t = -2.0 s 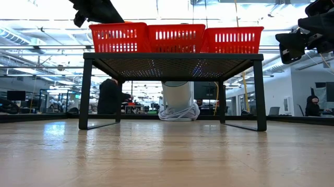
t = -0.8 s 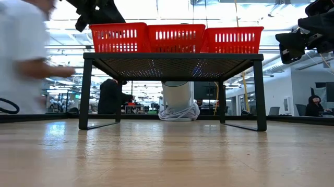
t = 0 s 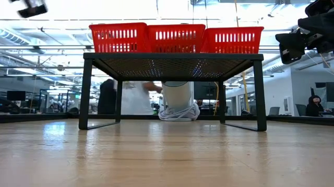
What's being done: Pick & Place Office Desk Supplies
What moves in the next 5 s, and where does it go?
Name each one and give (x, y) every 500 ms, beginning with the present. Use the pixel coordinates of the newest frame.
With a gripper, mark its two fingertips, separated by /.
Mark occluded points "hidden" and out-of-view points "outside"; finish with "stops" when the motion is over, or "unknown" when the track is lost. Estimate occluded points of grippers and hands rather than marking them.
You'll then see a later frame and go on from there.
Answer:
green tape roll: hidden hidden hidden hidden hidden hidden (2, 116) (50, 66) hidden hidden hidden
robot's left gripper: outside outside outside outside outside outside outside (63, 81)/(61, 80) outside outside outside

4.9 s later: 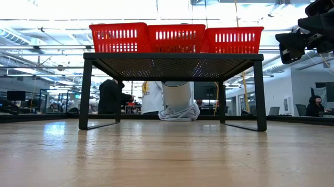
robot's left gripper: outside outside (132, 13)/(133, 13) (132, 19)/(133, 18) stops

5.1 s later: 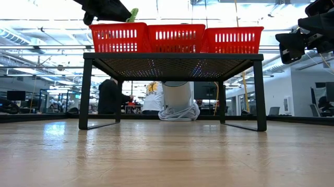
purple tape roll: hidden hidden hidden hidden hidden hidden hidden hidden (2, 113) (56, 103) (122, 26)
robot's left gripper: (133, 19)/(134, 18) (129, 29)/(135, 23) (133, 21)/(136, 7) outside outside outside outside outside outside (59, 94)/(58, 93) (117, 18)/(114, 10)

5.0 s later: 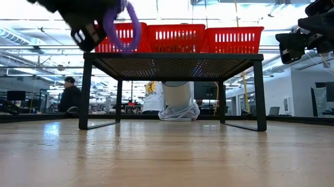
purple tape roll: (122, 26) hidden hidden (134, 8) (131, 23) (128, 35) (127, 38) hidden hidden hidden hidden
robot's left gripper: (117, 18)/(114, 10) outside outside outside (132, 23)/(133, 20) (132, 25)/(134, 22) (130, 25)/(133, 13) outside outside outside outside

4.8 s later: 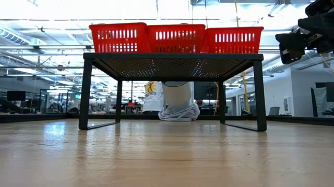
yellow-orange tape roll: hidden hidden hidden (54, 86) hidden hidden hidden (127, 33) (126, 36) (124, 38) hidden
robot's left gripper: outside outside outside outside outside outside (123, 1)/(124, 1) (131, 24)/(131, 24) (134, 23)/(134, 22) (132, 27)/(137, 18) outside

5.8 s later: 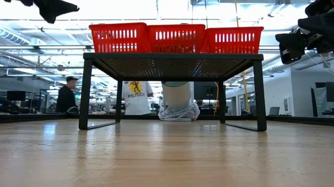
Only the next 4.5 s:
robot's left gripper: (79, 6)/outside (62, 3)/outside (55, 10)/outside (48, 27)/outside (49, 24)/(0, 2) stops

